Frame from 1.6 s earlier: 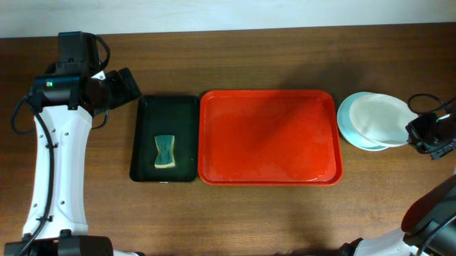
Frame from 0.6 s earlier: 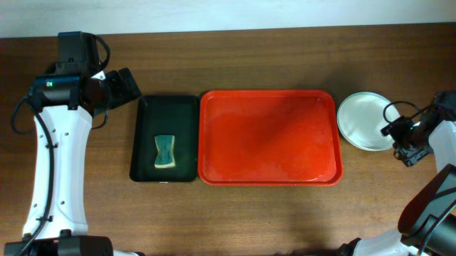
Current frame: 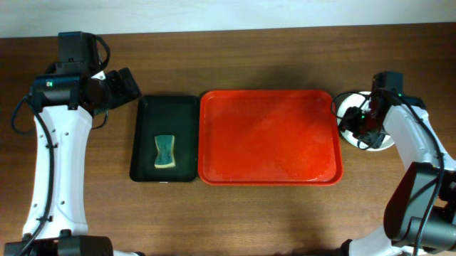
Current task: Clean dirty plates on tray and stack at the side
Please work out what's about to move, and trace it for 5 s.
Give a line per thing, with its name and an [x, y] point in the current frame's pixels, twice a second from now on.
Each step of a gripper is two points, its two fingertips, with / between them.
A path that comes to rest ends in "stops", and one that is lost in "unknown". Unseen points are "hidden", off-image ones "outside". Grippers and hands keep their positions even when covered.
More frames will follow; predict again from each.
robot's right gripper: [341, 128]/[361, 139] [308, 134]/[339, 138] [306, 135]/[337, 137] [306, 135]/[336, 137] [319, 114]/[355, 115] [354, 124]/[402, 122] [384, 179]/[445, 175] [397, 222]/outside [399, 202]/outside [401, 191]/outside [362, 172]/[417, 164]

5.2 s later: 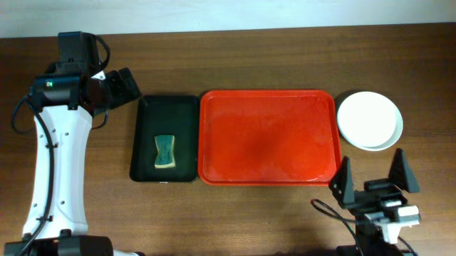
robot's left gripper: [95, 106]/[132, 89] [95, 106]/[132, 89] [95, 106]/[132, 89] [95, 106]/[132, 89] [90, 104]/[128, 87] [46, 125]/[94, 102] [45, 186]/[96, 163] [62, 237]/[113, 218] [84, 205]/[127, 193] [69, 178]/[115, 175] [41, 183]/[97, 197]
robot's right gripper: [348, 157]/[397, 150] [314, 157]/[350, 152] stops

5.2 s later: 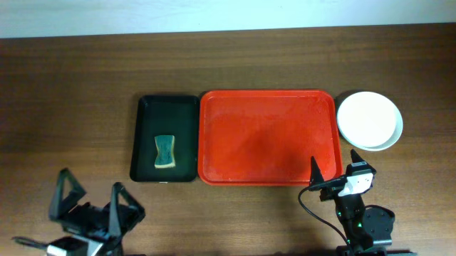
robot's left gripper: [65, 167]/[114, 177] [100, 155]/[136, 150] [103, 168]/[140, 159] [109, 165]/[148, 161] stops

